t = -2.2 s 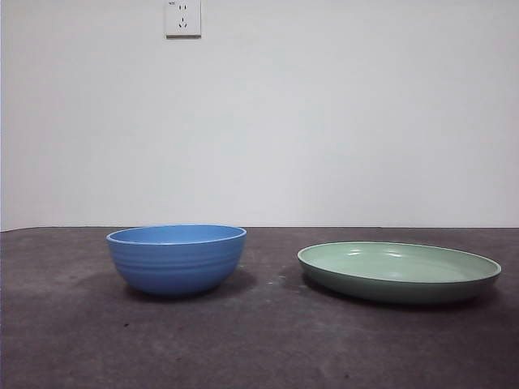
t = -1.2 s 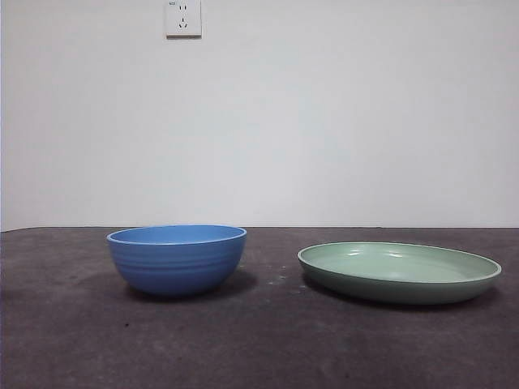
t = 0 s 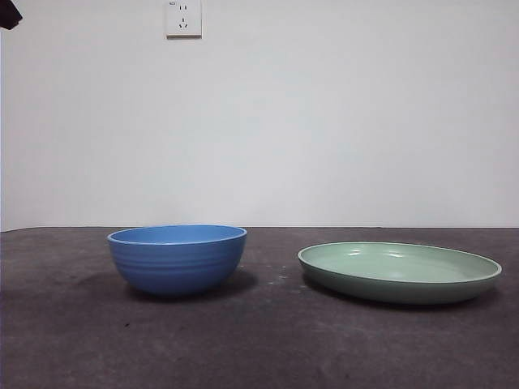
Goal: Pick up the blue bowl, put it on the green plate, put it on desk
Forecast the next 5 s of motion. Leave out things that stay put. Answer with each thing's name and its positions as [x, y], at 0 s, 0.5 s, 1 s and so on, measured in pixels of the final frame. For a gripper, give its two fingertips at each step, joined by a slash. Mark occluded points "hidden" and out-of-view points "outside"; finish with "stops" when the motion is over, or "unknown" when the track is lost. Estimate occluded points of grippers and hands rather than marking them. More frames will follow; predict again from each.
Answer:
blue bowl: [177, 259] [177, 259] [177, 259] [177, 259] [177, 259] [177, 259] [178, 257] [204, 221] [316, 180] [373, 217] [388, 247]
left gripper: [13, 28]/[19, 20] [2, 47]/[34, 1] [13, 59]/[58, 7] [54, 96]/[105, 57] [95, 181]/[147, 162] [113, 240]/[151, 229] [122, 242]/[132, 241] [148, 208]/[157, 206] [257, 176]/[265, 171] [311, 213]/[320, 209] [320, 231]/[338, 227]

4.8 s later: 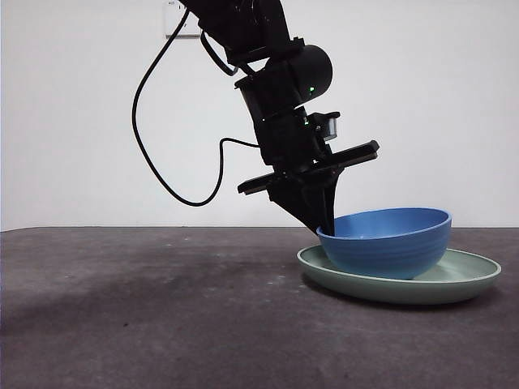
left gripper: [323, 238]/[331, 235] [314, 216]/[349, 210] [291, 107]/[324, 93] outside [135, 41]/[165, 3] [140, 84]/[166, 41] stops
right gripper: outside outside outside outside outside outside outside [489, 187]/[517, 201] [474, 237]/[517, 251] [470, 268]/[503, 279] [473, 272]/[484, 273]

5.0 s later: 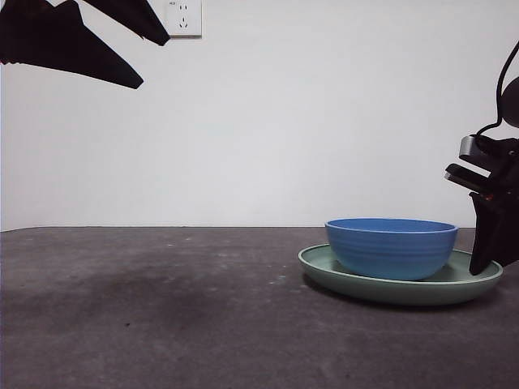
blue bowl: [392, 251] [384, 229] [341, 192] [292, 175] [265, 209] [256, 243] [255, 249] stops
green plate: [400, 273] [396, 255] [349, 217] [296, 199] [267, 235] [259, 268] [257, 271] stops
right gripper: [474, 274]/[484, 275] [465, 239]/[475, 241] [421, 208]/[430, 210] [370, 196]/[379, 199] [344, 230]/[352, 233] [336, 262]/[346, 264] [335, 251]/[351, 258] [340, 215]/[369, 229] [363, 141]/[399, 162] [413, 51]/[450, 80] [430, 13]/[462, 51]

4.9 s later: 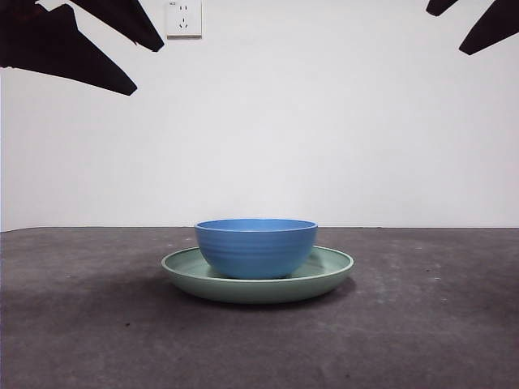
left gripper: [134, 91]/[160, 48] [134, 90]/[160, 48] [142, 77]/[150, 63] [143, 75]/[150, 65] [142, 72]/[149, 62] outside outside outside outside outside outside
right gripper: [430, 13]/[462, 51] [429, 14]/[461, 52] [450, 36]/[460, 44] stops

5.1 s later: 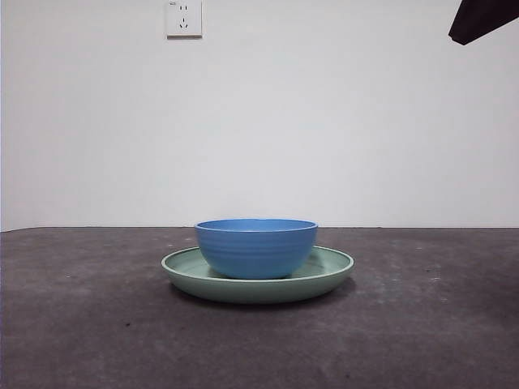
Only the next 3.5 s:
right gripper: [452, 36]/[460, 43] [486, 0]/[494, 4] outside outside outside outside outside outside

